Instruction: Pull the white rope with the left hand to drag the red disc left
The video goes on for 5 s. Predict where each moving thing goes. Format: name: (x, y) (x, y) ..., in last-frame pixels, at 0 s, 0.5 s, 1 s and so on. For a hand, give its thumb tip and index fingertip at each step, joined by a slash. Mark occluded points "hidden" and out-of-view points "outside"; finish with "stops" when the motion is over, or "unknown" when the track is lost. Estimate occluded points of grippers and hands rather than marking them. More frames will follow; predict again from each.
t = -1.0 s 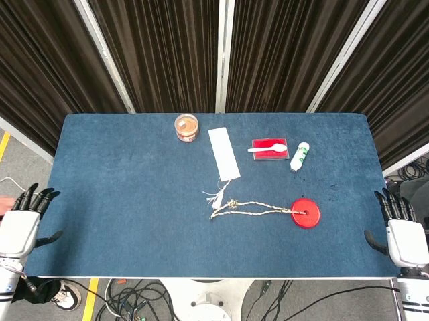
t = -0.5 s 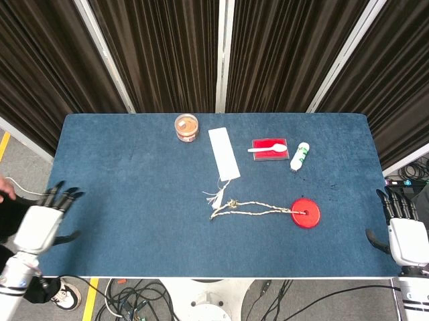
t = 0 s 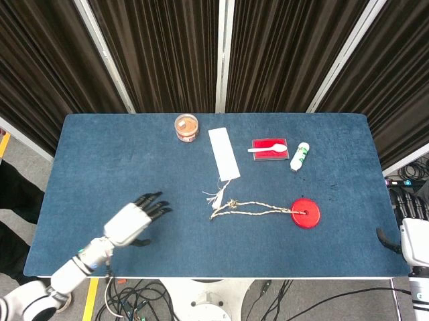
red disc: (305, 213) (305, 213) (305, 213) (301, 212) (290, 211) (263, 209) (207, 205) (150, 200) (134, 198) stops
white braided rope: (251, 209) (251, 209) (251, 209) (246, 208) (233, 206) (206, 207) (151, 196) (96, 189) (90, 190) (107, 199) (113, 205)
left robot hand: (151, 241)/(172, 209) (194, 241)/(223, 220) (197, 236)/(225, 216) (195, 228)/(216, 212) (185, 214)/(199, 206) (166, 211)/(173, 207) (111, 195)/(115, 190) (51, 185)/(54, 178) (57, 188)/(62, 175) (93, 202)/(105, 172) (95, 211)/(112, 167)
right robot hand: (377, 229)/(389, 189) (386, 228)/(403, 189) (394, 230)/(411, 190) (392, 230)/(409, 191) (388, 229)/(404, 191) (382, 228)/(396, 191) (378, 227)/(391, 191) stops
person's hand: outside (19, 167)/(31, 168) (10, 198)/(22, 196) (3, 207)/(9, 211) (0, 168)/(4, 166) (10, 148)/(18, 148) (10, 167)/(21, 167) (3, 183)/(14, 181) outside (5, 158)/(12, 157) (12, 154)/(23, 156)

